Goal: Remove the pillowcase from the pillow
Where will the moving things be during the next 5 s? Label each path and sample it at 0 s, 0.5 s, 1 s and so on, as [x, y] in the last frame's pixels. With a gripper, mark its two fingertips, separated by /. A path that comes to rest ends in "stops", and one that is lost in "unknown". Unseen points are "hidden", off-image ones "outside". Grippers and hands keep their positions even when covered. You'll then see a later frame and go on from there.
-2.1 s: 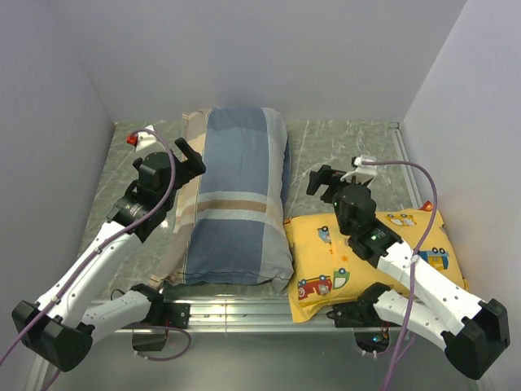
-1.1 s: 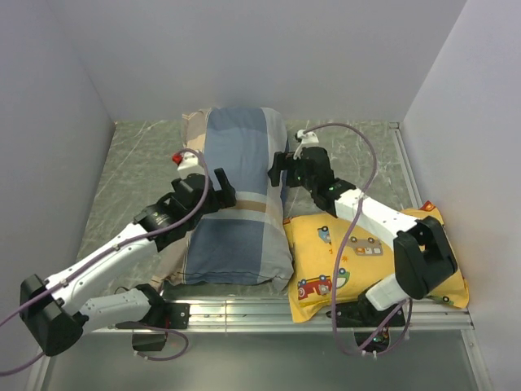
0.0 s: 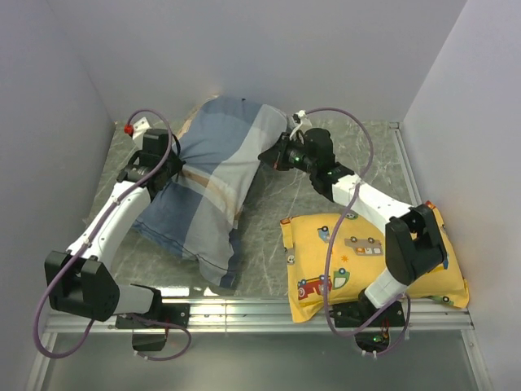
blue striped pillowcase: [208, 187] [208, 188] [209, 185] [226, 166] [244, 172] [245, 168] [246, 167] [247, 166] [246, 166] stops
robot's left gripper: [176, 162]/[176, 162] [178, 161]/[178, 161] [178, 161]/[178, 161] [169, 136]/[177, 132] [152, 102]/[176, 90] [228, 161]/[251, 159] [233, 157]/[233, 157] [202, 147]/[203, 146] [260, 161]/[280, 162] [277, 172]/[297, 170] [271, 164]/[271, 164]
robot's right gripper: [259, 156]/[259, 156] [255, 173]/[268, 179] [265, 167]/[265, 167] [265, 122]/[265, 122] [250, 134]/[250, 134] [252, 109]/[273, 111] [308, 143]/[328, 149] [305, 152]/[316, 157] [287, 147]/[289, 148] [268, 150]/[268, 150] [271, 151]/[273, 152]

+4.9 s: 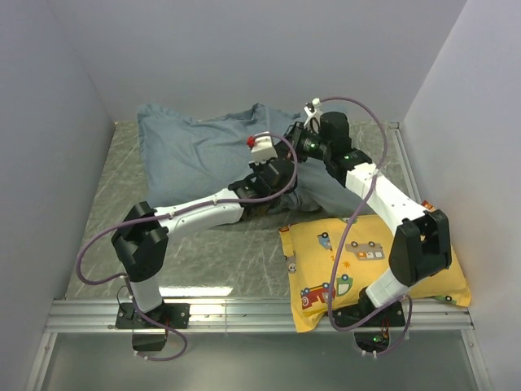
blue striped pillowcase: [244, 165] [239, 160] [238, 160] [232, 159] [227, 159] [224, 158] [218, 153] stops
white pillow: hidden hidden hidden [239, 158] [235, 158] [231, 157] [225, 153] stops
robot's left gripper: [275, 166]/[275, 166] [261, 168]/[261, 168] [257, 167]/[257, 167] [224, 159]/[224, 159] [220, 169]/[220, 169] [220, 163]/[220, 163] [210, 160]/[210, 160] [198, 164]/[211, 156] [211, 141]/[232, 136] [263, 164]/[290, 167] [277, 162]/[277, 162]
robot's right gripper: [268, 151]/[268, 151] [286, 147]/[301, 150] [289, 161]/[289, 162] [331, 158]/[331, 158] [309, 158]/[325, 162] [303, 180]/[308, 181] [302, 179]/[302, 179] stops

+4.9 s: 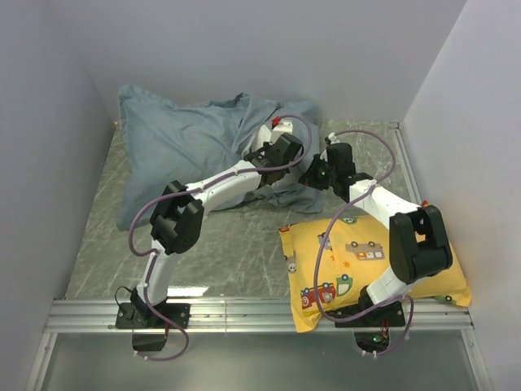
blue striped pillowcase: [215, 154] [210, 150] [204, 149] [200, 159] [199, 163] [195, 183] [199, 179] [203, 178] [204, 183] stops
white pillow: [222, 152] [220, 150] [213, 150] [212, 162] [213, 164] [218, 172] [219, 163] [224, 164] [230, 173] stops
robot's left gripper: [277, 163]/[277, 163] [262, 141]/[262, 141] [243, 146]/[243, 146] [248, 171]/[248, 171] [245, 170]/[245, 170] [231, 156]/[231, 156] [238, 110]/[238, 110] [265, 127]/[265, 127] [275, 162]/[288, 160] [210, 151]/[235, 140] [204, 164]/[219, 159]
robot's right gripper: [300, 180]/[300, 180] [304, 177]/[304, 177] [298, 170]/[301, 171] [278, 164]/[295, 164] [300, 154]/[301, 154] [291, 148]/[292, 149] [273, 154]/[280, 159] [309, 144]/[325, 153] [288, 157]/[308, 161] [286, 154]/[305, 157] [284, 150]/[304, 152]

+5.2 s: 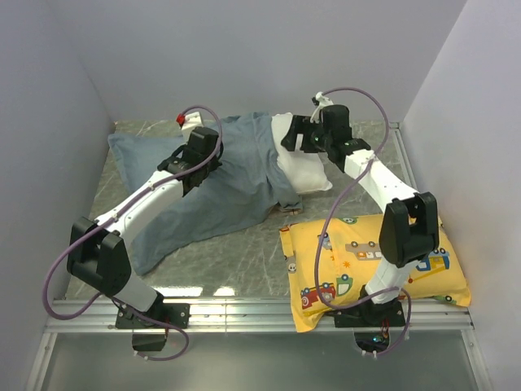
blue striped pillowcase: [204, 183] [204, 183] [204, 183] [207, 180] [216, 172] [223, 170] [227, 167] [228, 166] [218, 153] [209, 159] [206, 160]
white pillow: [233, 174] [233, 174] [233, 174] [236, 173] [247, 167] [257, 165] [261, 164] [261, 164] [258, 156] [252, 160] [248, 163]
robot's left gripper: [211, 159]/[211, 159] [211, 151]/[211, 151] [212, 134]/[233, 129] [226, 143]/[226, 143] [184, 115]/[184, 115] [187, 120]/[196, 116] [212, 161]/[234, 157] [232, 187]/[245, 186] [189, 170]/[189, 170] [161, 170]/[161, 170] [167, 167]/[167, 167]
robot's right gripper: [281, 143]/[301, 144] [283, 152]/[283, 152] [288, 159]/[288, 159] [289, 159]/[289, 159] [310, 151]/[310, 151] [321, 153]/[321, 153] [326, 154]/[326, 154] [326, 155]/[326, 155] [325, 148]/[325, 148] [314, 148]/[322, 151] [292, 149]/[316, 147]

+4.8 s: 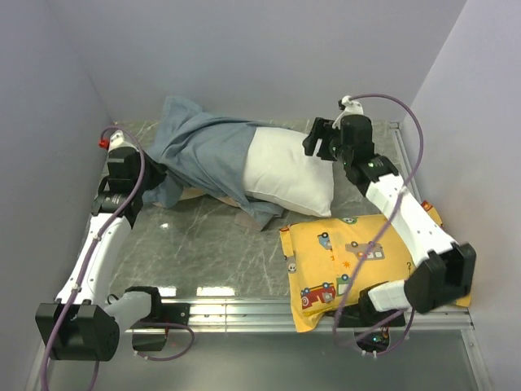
blue striped pillowcase: [206, 160] [206, 160] [206, 160] [221, 174] [230, 185] [230, 179] [228, 175] [223, 171] [221, 170] [195, 172] [197, 175]
white pillow: [248, 163] [248, 163] [248, 163] [254, 171] [254, 184] [254, 178] [253, 173] [248, 171] [246, 171] [251, 166] [256, 168]
robot's left gripper: [165, 167]/[165, 167] [168, 167]/[168, 167] [168, 169]/[168, 169] [154, 118]/[154, 118] [181, 126]/[199, 119] [227, 158]/[248, 155] [279, 186]/[295, 187] [254, 172]/[254, 172] [253, 174]/[253, 174] [162, 159]/[162, 159] [180, 170]/[180, 170]
robot's right gripper: [303, 142]/[325, 145] [265, 185]/[289, 175] [280, 184]/[280, 184] [290, 120]/[290, 120] [283, 144]/[286, 144] [290, 119]/[312, 122] [309, 168]/[331, 173] [313, 163]/[332, 170] [313, 170]/[313, 170] [326, 157]/[326, 157] [314, 149]/[335, 155]

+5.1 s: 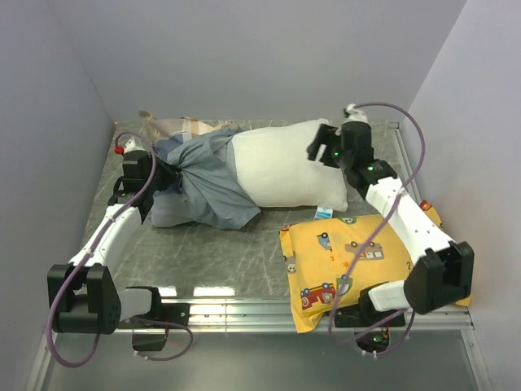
blue striped pillowcase: [198, 176] [206, 169] [233, 161] [233, 161] [233, 161] [228, 162] [223, 162] [231, 164] [234, 165] [234, 165] [226, 167]
white pillow: [256, 169] [257, 167] [271, 157] [271, 156] [271, 156] [275, 157] [280, 157] [288, 156] [289, 156] [289, 156] [284, 156]
robot's left gripper: [180, 170]/[180, 170] [191, 159]/[191, 159] [179, 163]/[195, 154] [198, 187]/[212, 179] [210, 183]/[220, 178] [196, 168]/[196, 168] [138, 175]/[138, 175] [136, 157]/[149, 144] [202, 136]/[218, 130] [209, 140]/[209, 140] [138, 142]/[138, 142]
robot's right gripper: [308, 149]/[330, 154] [262, 174]/[271, 172] [288, 157]/[288, 157] [287, 157]/[287, 157] [288, 158]/[288, 158] [293, 156]/[293, 156] [301, 158]/[301, 158] [310, 158]/[310, 158] stops

